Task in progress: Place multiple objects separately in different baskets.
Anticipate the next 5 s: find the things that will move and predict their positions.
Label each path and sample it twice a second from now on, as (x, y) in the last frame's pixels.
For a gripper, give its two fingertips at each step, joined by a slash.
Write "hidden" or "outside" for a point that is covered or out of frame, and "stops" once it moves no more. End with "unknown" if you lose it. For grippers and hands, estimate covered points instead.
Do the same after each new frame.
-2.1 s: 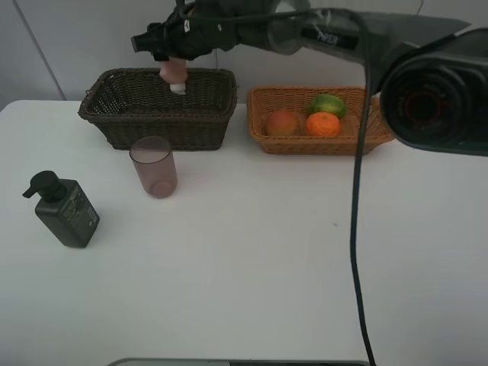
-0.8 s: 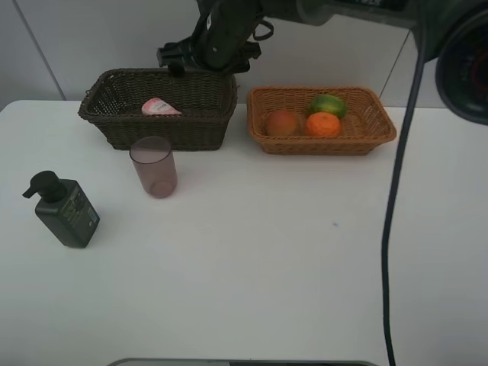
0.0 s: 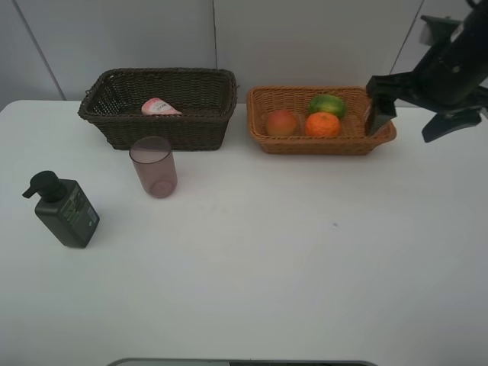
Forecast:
left gripper: outside outside outside outside outside outside outside outside outside (21, 153)/(0, 154) (41, 174)/(0, 173)

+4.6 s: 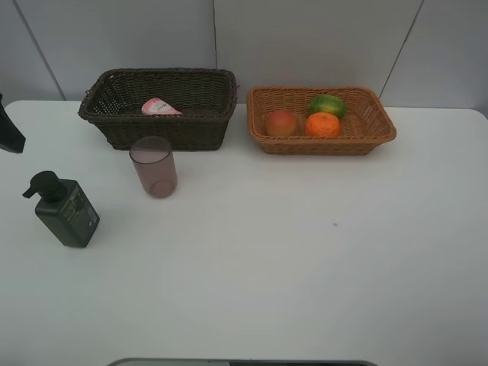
dark green pump bottle: (64, 210) (64, 210) (64, 210) (64, 210) (64, 210) (64, 210) (64, 210) (65, 210) (67, 210) (67, 210) (64, 188)
left gripper: (21, 153)/(0, 154) (45, 179)/(0, 178) (64, 192)/(3, 191) (81, 190)/(19, 191) (95, 194)/(37, 195) (97, 199)/(39, 200) (96, 208)/(41, 209) (92, 211)/(46, 212) (85, 211)/(53, 210) (83, 210)/(55, 210) (80, 187)/(50, 186)

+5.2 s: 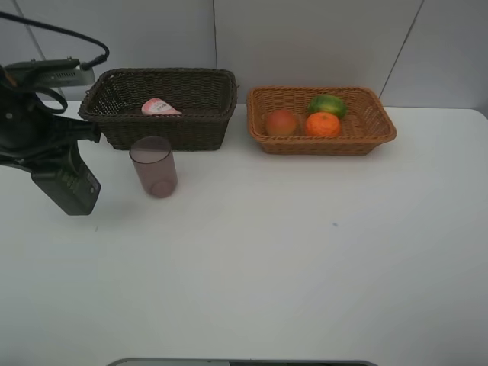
dark green pump bottle: (63, 177) (97, 79) (142, 55) (188, 88) (184, 100) (183, 103) (182, 105) (182, 105) (182, 105) (182, 105) hidden
left gripper: (78, 175)/(48, 175) (111, 80)/(83, 78) (155, 58)/(131, 55) (200, 91)/(181, 88) (198, 103)/(176, 100) (189, 86)/(153, 83) (183, 90)/(138, 84) (182, 142)/(140, 126) (183, 176)/(143, 152) (186, 191)/(148, 166) (186, 195)/(155, 175)

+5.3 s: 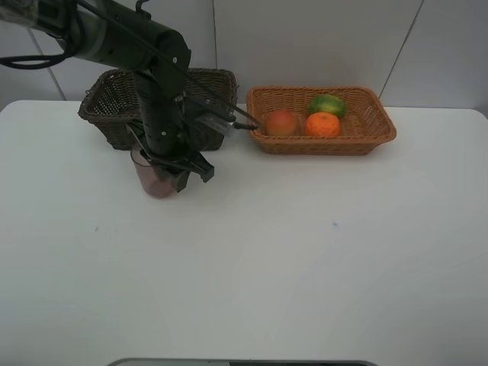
translucent pink cup: (155, 168) (157, 169) (159, 170) (137, 113) (119, 73) (112, 87) (109, 95) (118, 98) (124, 101) stops
left gripper: (178, 191)/(162, 180) (176, 189)/(165, 181) (174, 187)/(168, 182) (159, 125)/(153, 121) (145, 81)/(139, 78) (135, 94)/(128, 90) (131, 100)/(124, 97) (143, 97)/(121, 96) (148, 81)/(107, 80) (142, 59)/(95, 56) outside

